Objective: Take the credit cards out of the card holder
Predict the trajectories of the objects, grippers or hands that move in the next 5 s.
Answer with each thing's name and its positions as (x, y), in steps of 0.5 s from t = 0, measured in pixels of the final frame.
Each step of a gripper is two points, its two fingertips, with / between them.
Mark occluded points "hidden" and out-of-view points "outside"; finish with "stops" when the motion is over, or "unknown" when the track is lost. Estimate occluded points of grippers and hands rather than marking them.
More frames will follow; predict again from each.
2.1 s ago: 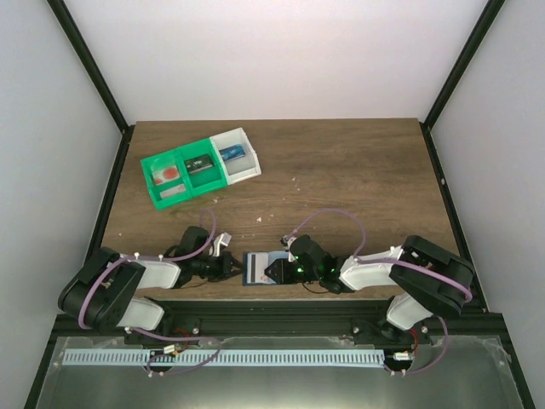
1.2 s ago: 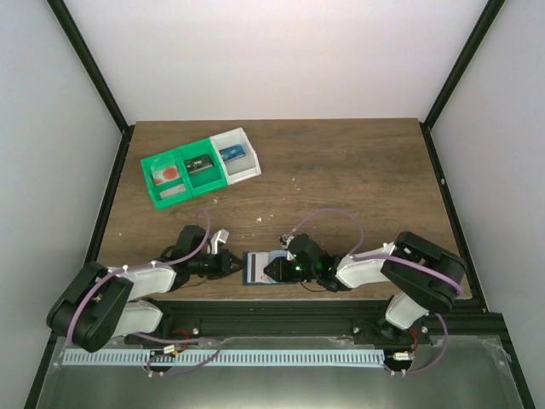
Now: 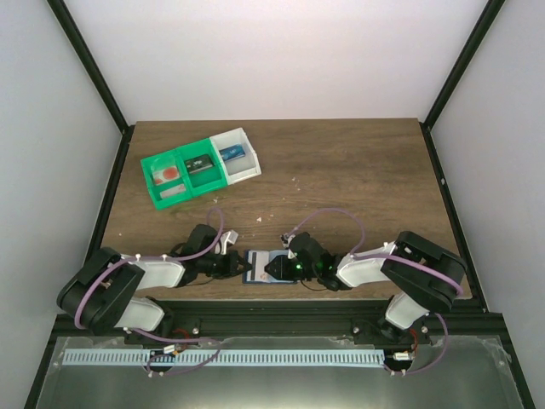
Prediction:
blue card holder: (269, 267) (270, 267) (270, 267) (270, 266) (270, 266) (270, 266) (287, 263) (314, 257) (320, 257) stops
pale card with magnetic stripe: (260, 267) (260, 266) (261, 266) (261, 266) (261, 266) (267, 265) (274, 254) (281, 237) (281, 242) (276, 244) (274, 245)
robot's left gripper: (253, 266)/(253, 266) (254, 265)/(254, 265) (253, 267)/(253, 267) (252, 268)/(252, 268) (252, 268)/(252, 268) (252, 268)/(252, 268) (253, 251)/(260, 249) (254, 234)/(261, 230) (255, 248)/(260, 239) (258, 243)/(261, 231) (266, 245)/(269, 231)
robot's right gripper: (269, 259)/(274, 259) (269, 258)/(274, 259) (269, 258)/(273, 259) (270, 258)/(272, 259) (271, 259)/(271, 259) (279, 259)/(279, 259) (288, 251)/(288, 251) (295, 230)/(295, 230) (298, 241)/(298, 241) (290, 237)/(290, 237) (288, 240)/(288, 240)

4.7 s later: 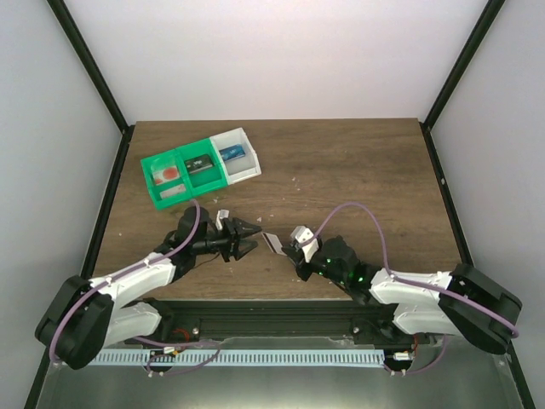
blue card holder: (321, 257) (321, 257) (318, 254) (313, 246) (310, 250) (307, 253) (302, 255) stops
pale card with magnetic stripe: (274, 244) (274, 246) (275, 246) (270, 241) (256, 232) (236, 215) (205, 193) (175, 178) (164, 183) (165, 189) (168, 189)
robot's left gripper: (259, 241)/(262, 228) (268, 242)/(271, 229) (270, 238)/(270, 238) (266, 242)/(266, 242) (254, 240)/(254, 240) (230, 217)/(230, 217) (200, 199)/(200, 199) (168, 181)/(168, 181) (154, 186)/(154, 186) (158, 190)/(158, 190) (165, 189)/(165, 189)
robot's right gripper: (289, 239)/(289, 239) (287, 241)/(287, 241) (287, 242)/(287, 242) (278, 238)/(293, 227) (299, 225)/(314, 221) (300, 247)/(319, 242) (288, 255)/(305, 253) (282, 247)/(303, 241) stops

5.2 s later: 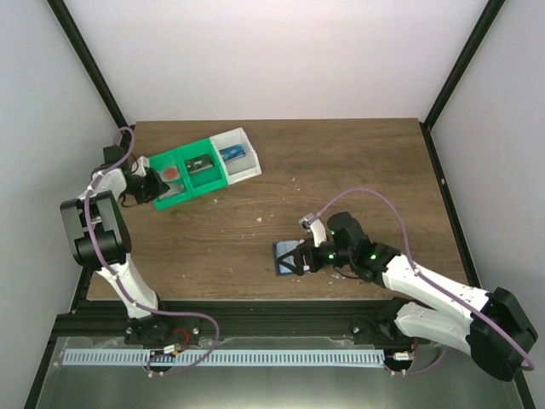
blue card holder: (300, 256) (300, 256) (300, 256) (300, 256) (292, 257) (280, 262) (271, 269) (270, 269) (268, 269) stops
robot's left gripper: (166, 188)/(167, 187) (157, 189)/(165, 183) (146, 174)/(166, 162) (157, 181)/(178, 168) (217, 199)/(228, 197) (251, 246)/(258, 245) (250, 258)/(256, 255) (248, 264)/(254, 259) (251, 263)/(257, 258) (245, 255)/(254, 251) (245, 264)/(253, 259)
robot's right gripper: (281, 250)/(302, 239) (280, 248)/(302, 239) (286, 237)/(311, 233) (297, 237)/(319, 234) (306, 244)/(322, 241) (279, 246)/(292, 245) (272, 260)/(286, 257) (268, 262)/(278, 260) (266, 261)/(276, 260) stops

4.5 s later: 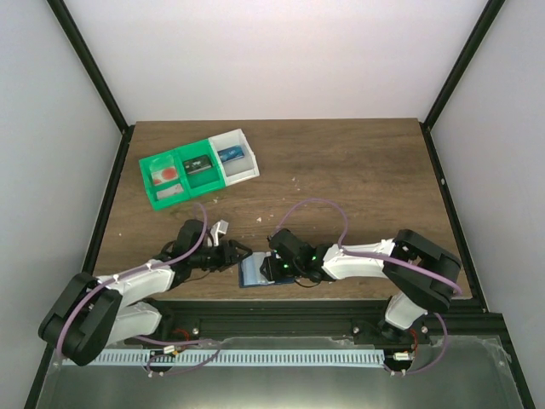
robot's left gripper: (245, 256)/(254, 251) (245, 264)/(254, 259) (253, 261)/(258, 256) (260, 261)/(265, 256) (266, 260)/(271, 255) (270, 260)/(275, 255) (272, 261)/(278, 256) (270, 265)/(277, 260) (266, 263)/(274, 259) (267, 264)/(272, 262) (267, 268)/(269, 267)
robot's right gripper: (264, 261)/(274, 259) (264, 261)/(274, 259) (261, 261)/(270, 260) (265, 263)/(277, 261) (277, 260)/(286, 260) (279, 256)/(290, 255) (284, 253)/(295, 253) (283, 257)/(291, 257) stops

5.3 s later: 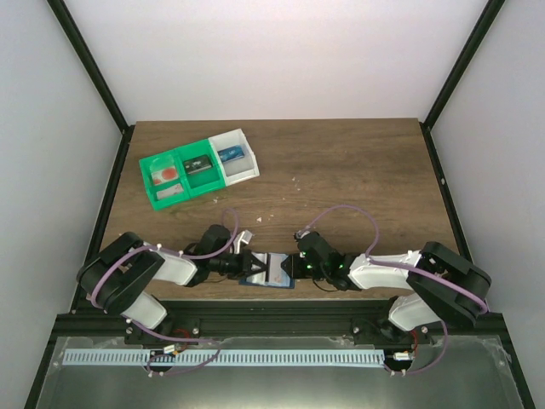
pale card with red floral print: (272, 268) (267, 266) (261, 263) (261, 257) (263, 250) (262, 246) (263, 246) (263, 246) (262, 245) (263, 240) (263, 234)
robot's left gripper: (269, 267)/(269, 267) (262, 265)/(262, 265) (257, 261)/(257, 261) (256, 256)/(256, 256) (259, 245)/(259, 245) (257, 244)/(257, 244) (257, 245)/(257, 245) (257, 244)/(257, 244) (256, 246)/(256, 246) (250, 241)/(253, 237) (240, 222)/(245, 222)
robot's right gripper: (286, 256)/(290, 256) (286, 256)/(290, 256) (287, 256)/(291, 256) (288, 257)/(293, 257) (283, 249)/(288, 247) (275, 259)/(280, 251) (272, 255)/(279, 243) (274, 256)/(278, 246) (276, 250)/(276, 250) (274, 245)/(274, 245) (275, 233)/(275, 233)

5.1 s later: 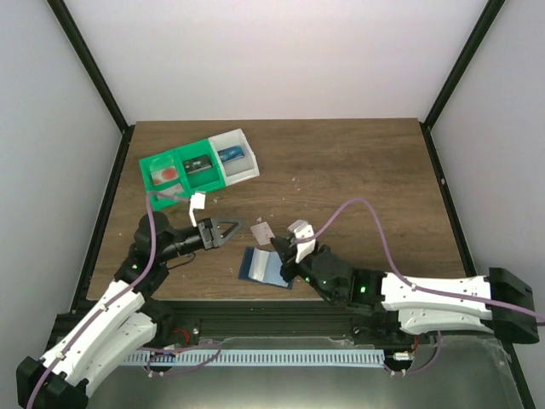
pale card with red floral print: (263, 233) (267, 227) (264, 227) (260, 228) (259, 222) (254, 207) (211, 186) (164, 174) (159, 180) (162, 181) (165, 180)
robot's left gripper: (239, 221)/(244, 222) (242, 227)/(245, 226) (243, 228)/(243, 227) (244, 229)/(244, 229) (245, 230)/(245, 230) (242, 205)/(242, 205) (183, 180)/(183, 180) (154, 171)/(154, 171) (149, 178)/(149, 178) (151, 176)/(151, 176) (158, 176)/(158, 176)
robot's right gripper: (281, 229)/(281, 229) (294, 222)/(294, 222) (289, 222)/(289, 222) (281, 225)/(281, 225) (282, 228)/(287, 230) (281, 240)/(295, 235) (308, 239)/(320, 230) (310, 239)/(329, 232) (310, 236)/(330, 229) stops

